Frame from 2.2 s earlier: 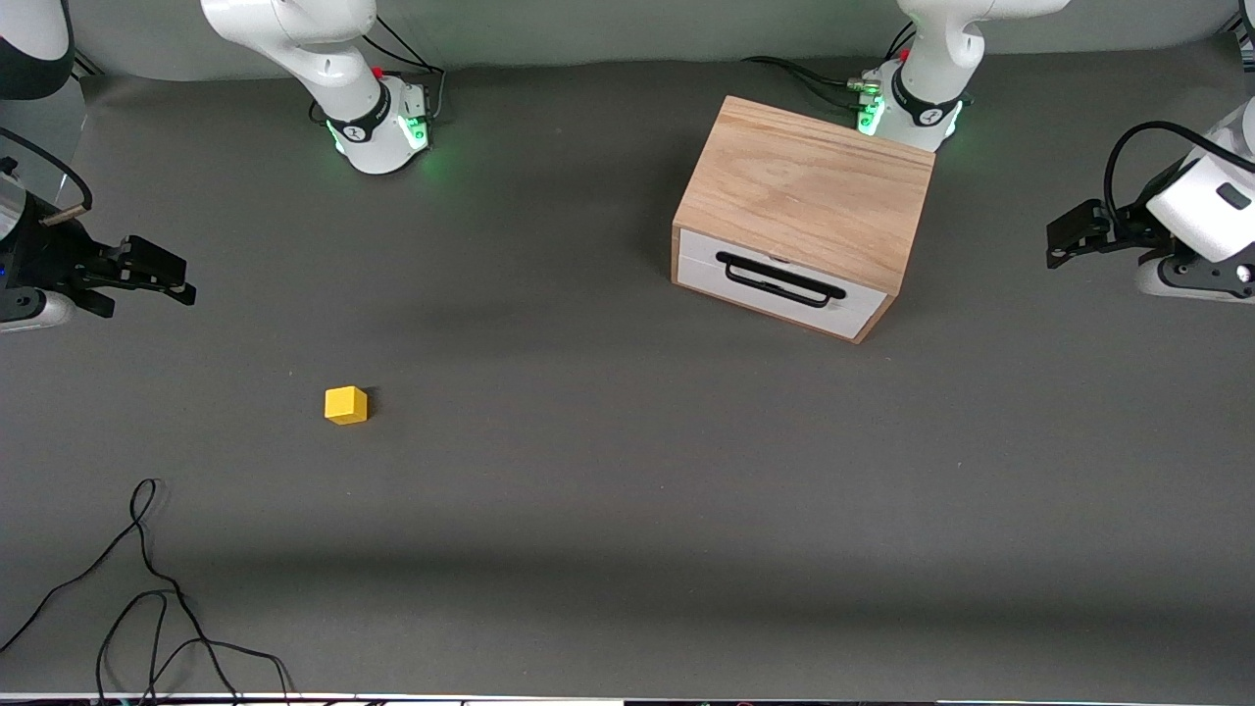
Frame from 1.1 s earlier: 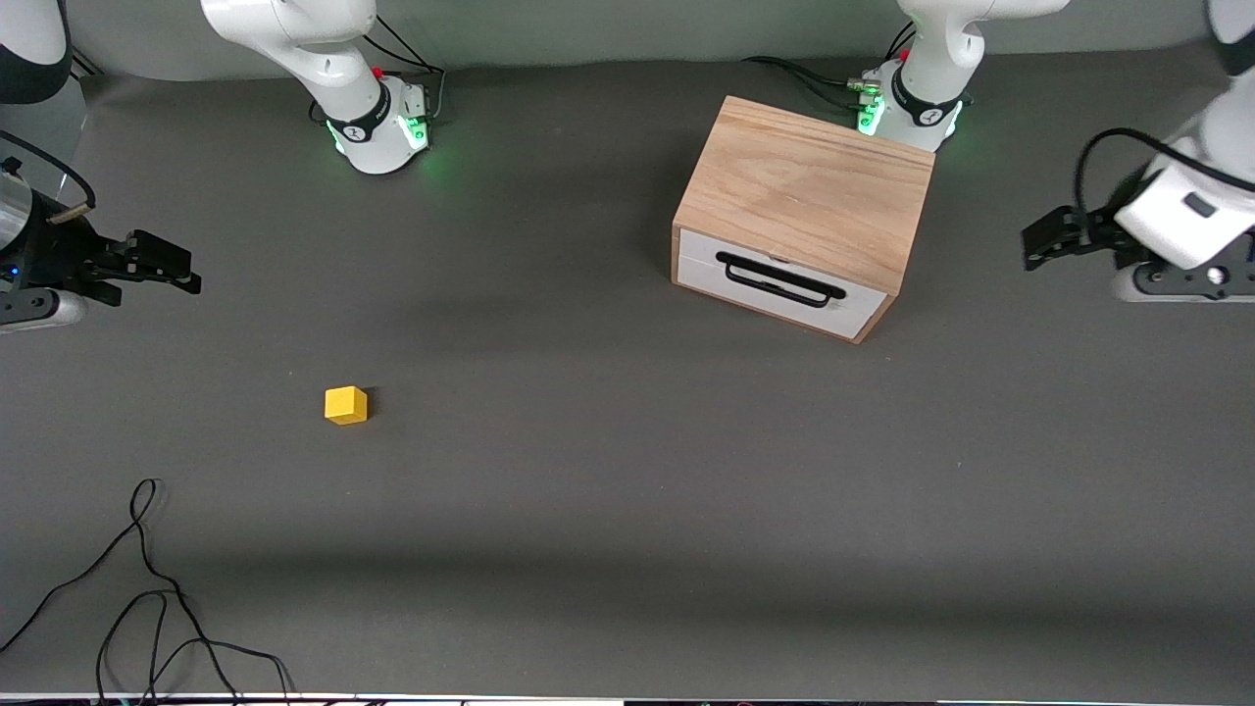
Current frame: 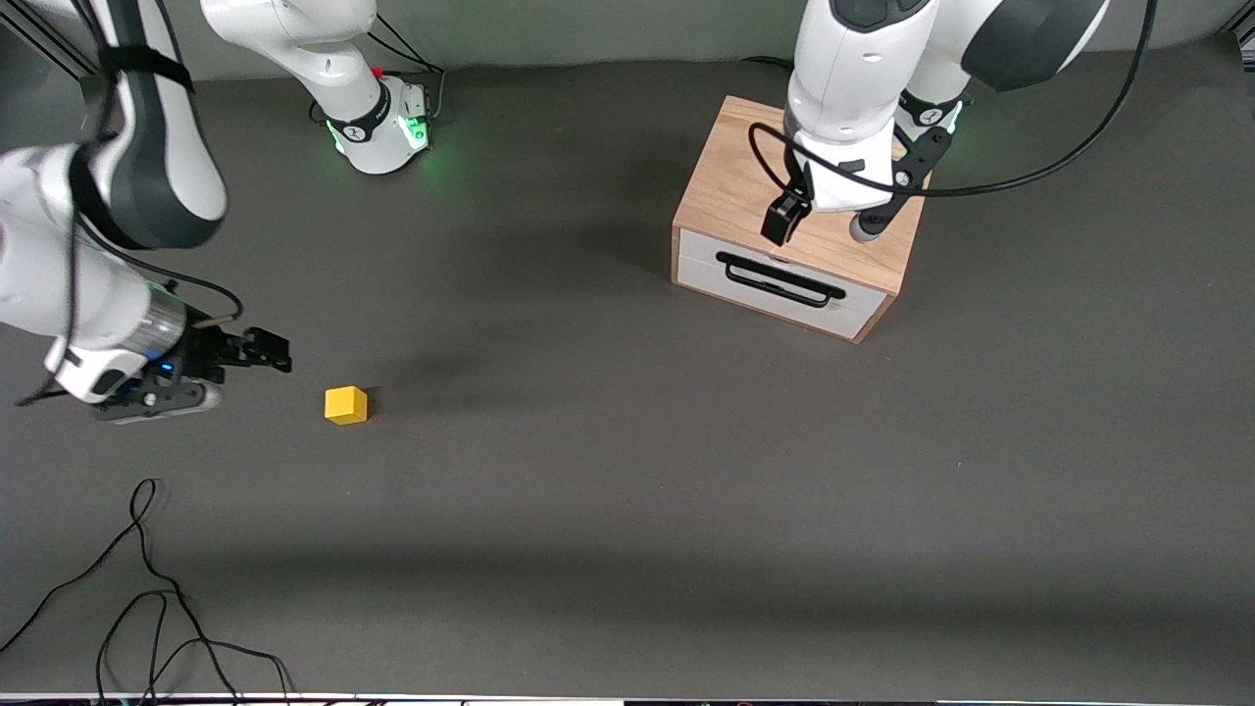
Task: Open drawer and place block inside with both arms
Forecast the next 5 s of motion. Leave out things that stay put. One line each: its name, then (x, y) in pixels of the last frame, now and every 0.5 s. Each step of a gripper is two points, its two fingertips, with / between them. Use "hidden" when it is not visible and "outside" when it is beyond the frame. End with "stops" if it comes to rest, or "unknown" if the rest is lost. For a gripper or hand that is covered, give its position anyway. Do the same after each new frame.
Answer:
yellow block: (347, 404) (347, 404) (347, 404) (347, 404) (347, 404) (347, 404) (344, 406) (320, 403) (267, 387) (263, 370) (342, 354)
white-fronted wooden drawer: (794, 239) (794, 239) (794, 239) (794, 239) (794, 239) (794, 239) (792, 245) (785, 263) (773, 295) (764, 315) (761, 324)
robot's left gripper: (784, 236)/(828, 180) (772, 276)/(808, 220) (762, 303)/(790, 249) (755, 318)/(781, 266) (754, 333)/(779, 283) (756, 338)/(780, 289) (754, 346)/(778, 297) (744, 374)/(766, 324) (734, 407)/(755, 356) (725, 432)/(745, 380) (721, 442)/(740, 390)
robot's right gripper: (225, 376)/(286, 367) (270, 406)/(326, 397) (305, 417)/(356, 408) (310, 421)/(360, 411) (319, 417)/(367, 407) (326, 416)/(366, 408) (334, 416)/(361, 410) (315, 415)/(344, 410) (248, 396)/(283, 388) (226, 383)/(263, 377) (331, 364)/(370, 361)

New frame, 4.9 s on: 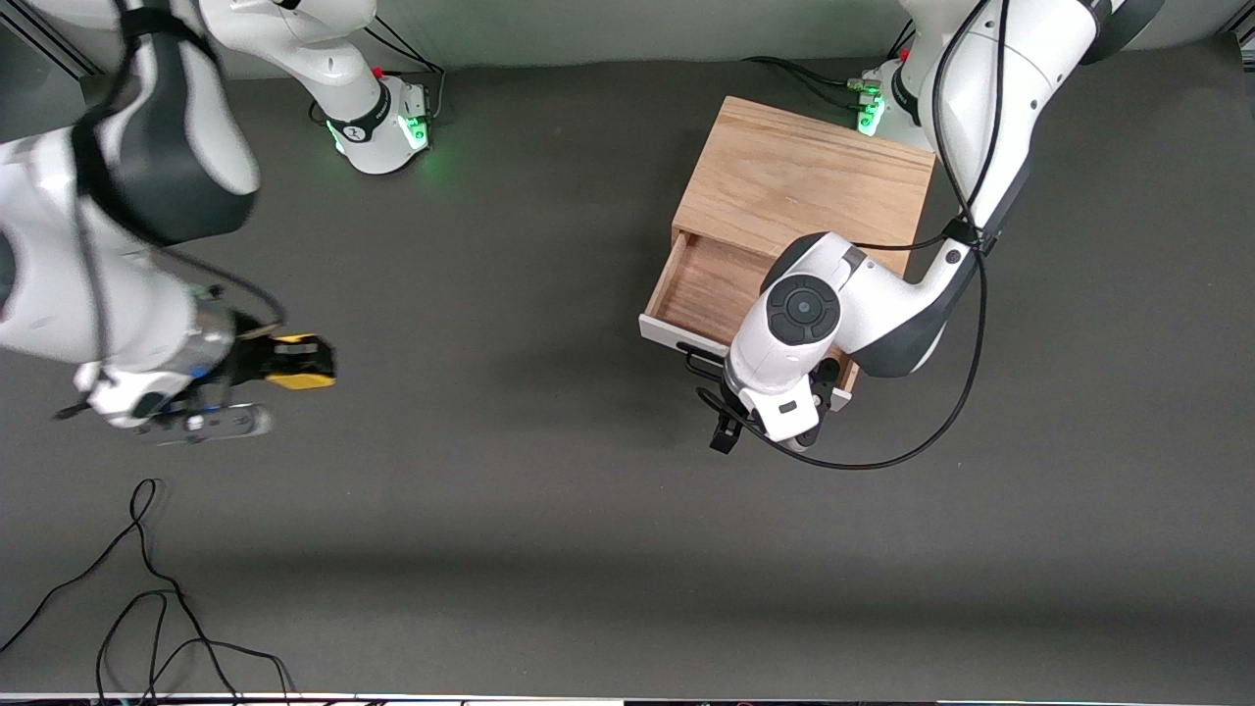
yellow block: (302, 363) (447, 334) (571, 318) (654, 292) (702, 289) (709, 300) stops
robot's left gripper: (720, 438)/(740, 386) (736, 474)/(753, 419) (865, 476)/(888, 415) (994, 384)/(1046, 336) (1061, 315)/(1135, 292) (1069, 285)/(1150, 274) (1083, 288)/(1168, 282) (1079, 289)/(1165, 287) (1068, 288)/(1154, 288) stops
robot's right gripper: (290, 374)/(329, 370) (434, 337)/(473, 340) (550, 321)/(587, 330) (637, 292)/(673, 298) (687, 291)/(721, 297) (695, 300)/(726, 307) (687, 303)/(728, 313) (680, 298)/(724, 309) (582, 236)/(641, 247) (272, 220)/(355, 218) (82, 264)/(159, 258)

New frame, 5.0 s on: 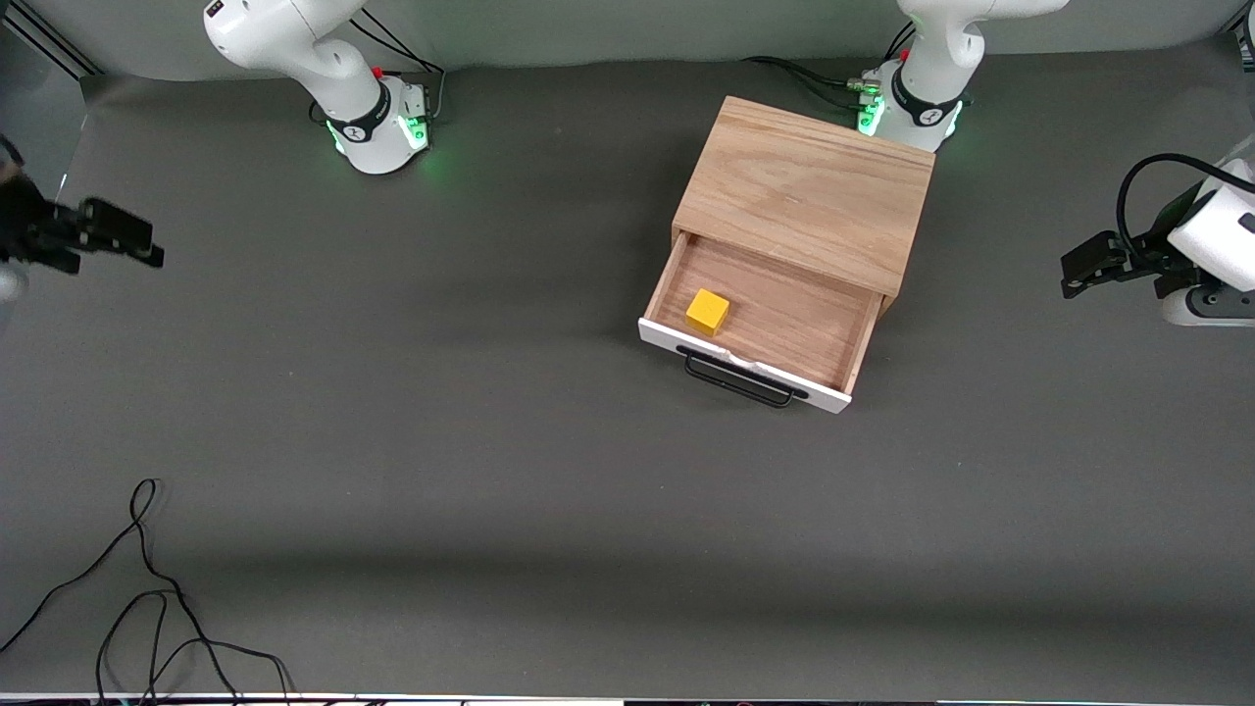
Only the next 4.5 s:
robot's right gripper: (83, 267)/(159, 262) (128, 315)/(200, 310) (137, 314)/(209, 307) (145, 315)/(216, 308) (130, 315)/(196, 306) (136, 297)/(199, 288) (114, 305)/(188, 295) stops

